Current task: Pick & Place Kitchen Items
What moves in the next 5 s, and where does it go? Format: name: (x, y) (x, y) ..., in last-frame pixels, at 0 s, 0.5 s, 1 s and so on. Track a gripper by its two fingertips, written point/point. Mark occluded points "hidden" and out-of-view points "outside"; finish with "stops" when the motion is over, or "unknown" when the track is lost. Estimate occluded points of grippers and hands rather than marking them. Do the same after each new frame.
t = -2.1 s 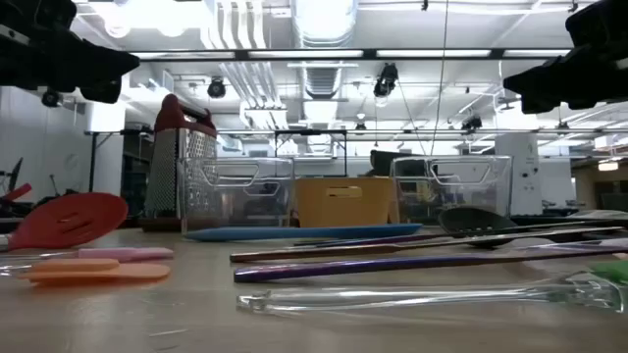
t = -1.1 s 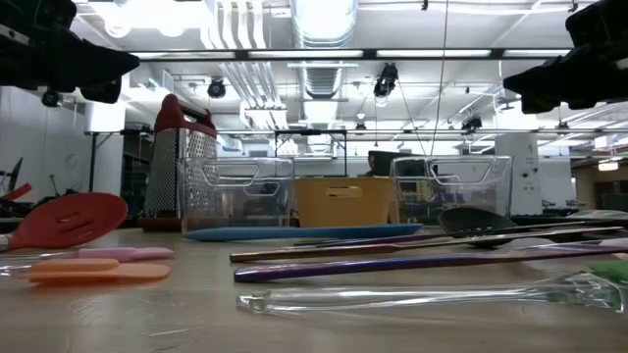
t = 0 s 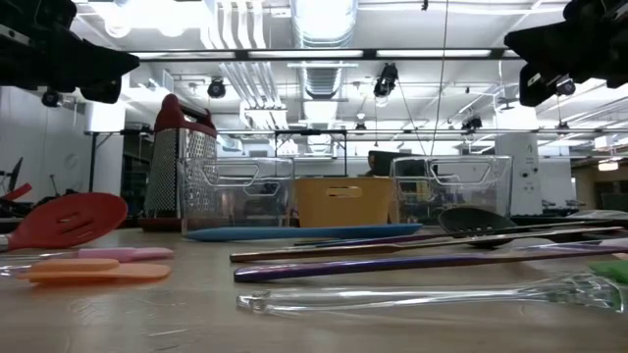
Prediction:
clear plastic serving utensil: (432, 295) (432, 295) (432, 295) (432, 295) (432, 295) (432, 295) (432, 295) (435, 294) (439, 293) (444, 293) (448, 293)
robot's right gripper: (507, 38)/(507, 38) (476, 55)/(476, 55) (424, 72)/(419, 84) (395, 83)/(391, 101) (419, 127)/(416, 140) (418, 179)/(416, 181) (422, 234)/(419, 227) (419, 244)/(418, 238) (417, 245)/(417, 241) (412, 242)/(410, 236) (413, 248)/(411, 238)

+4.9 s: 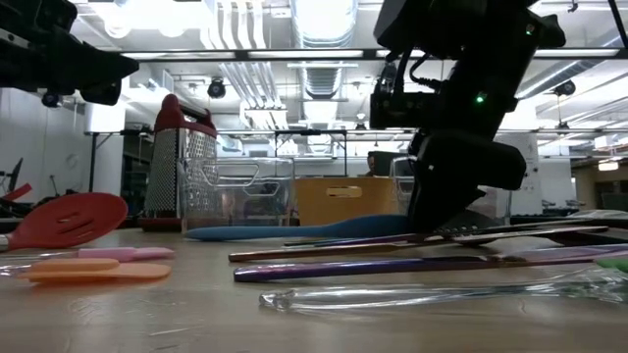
teal and red spatula: (409, 236) (411, 230) (412, 206) (411, 154) (410, 102) (421, 122) (431, 142) (442, 163) (448, 173) (452, 184) (452, 182)
robot's right gripper: (411, 245)/(409, 236) (416, 249)/(415, 243) (417, 246)/(416, 245) (399, 197)/(399, 197) (402, 114)/(402, 114) (416, 124)/(417, 124) (435, 153)/(435, 153) (436, 173)/(436, 173) (437, 179)/(437, 179) (437, 194)/(438, 194) (442, 186)/(442, 186)

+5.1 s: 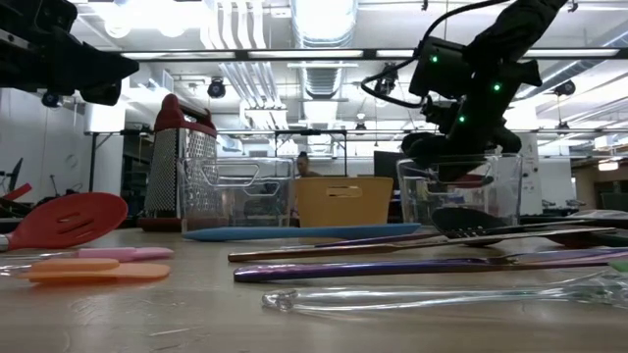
teal and red spatula: (452, 181) (454, 207) (454, 210) stops
thin purple metal utensil: (432, 235) (432, 235) (432, 235) (432, 235) (432, 235) (432, 235) (432, 235) (428, 232) (420, 225) (409, 204) (413, 195)
robot's right gripper: (443, 186)/(443, 186) (439, 188)/(444, 187) (392, 157)/(398, 157) (388, 174)/(387, 175) (375, 224)/(372, 220) (392, 243)/(388, 237) (396, 260)/(394, 256) (394, 254)/(393, 251) (383, 242)/(382, 240) (374, 221)/(373, 218) (379, 211)/(378, 209)

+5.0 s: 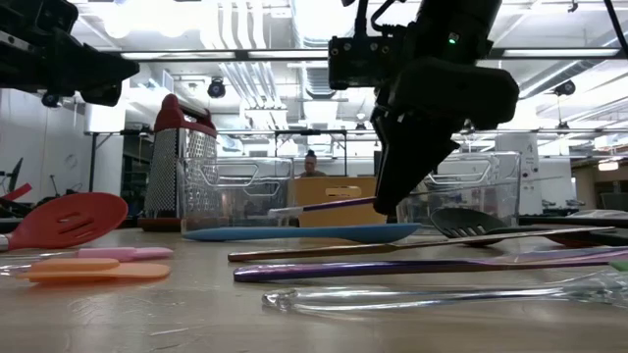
thin purple metal utensil: (413, 195) (418, 150) (432, 102) (440, 76) (436, 91) (439, 124) (442, 162) (446, 185) (451, 208) stops
robot's right gripper: (379, 211)/(378, 209) (383, 161)/(383, 160) (396, 113)/(398, 113) (410, 82)/(414, 82) (412, 95)/(416, 94) (429, 128)/(434, 126) (427, 160)/(431, 158) (438, 180)/(442, 179) (414, 160)/(415, 160) (370, 113)/(378, 114) (368, 113)/(371, 118)

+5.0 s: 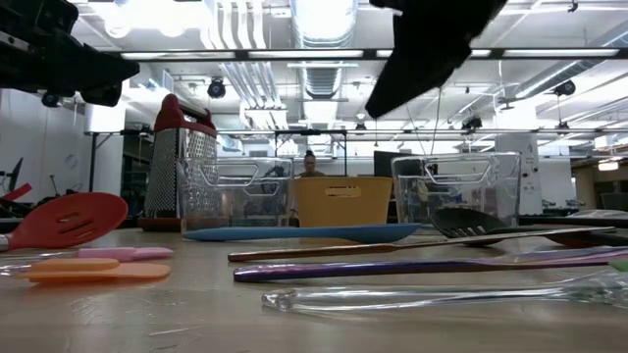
copper metal knife: (422, 243) (422, 243) (422, 243) (422, 243) (416, 244) (408, 219) (409, 152) (409, 86) (420, 63) (436, 95) (450, 136)
robot's right gripper: (368, 113)/(371, 118) (356, 173)/(357, 176) (350, 198)/(351, 201) (346, 258)/(347, 249) (354, 271)/(355, 264) (355, 264)/(355, 261) (357, 225)/(358, 222) (361, 108)/(364, 109) (394, 67)/(398, 67) (407, 100)/(411, 98) (434, 139)/(438, 138)

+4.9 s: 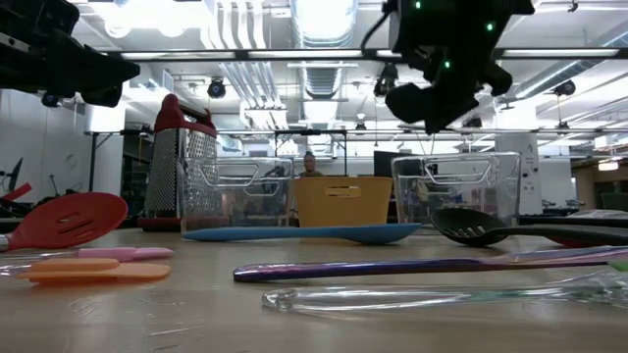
copper metal knife: (448, 130) (454, 158) (457, 176) (457, 195) (457, 207) stops
robot's right gripper: (430, 134)/(435, 133) (442, 159)/(447, 157) (446, 173)/(452, 171) (447, 175)/(451, 173) (419, 152)/(422, 151) (389, 118)/(399, 115) (374, 100)/(386, 99) (353, 48)/(360, 61) (348, 29)/(345, 55) (372, 136)/(366, 159) (359, 208)/(356, 209)

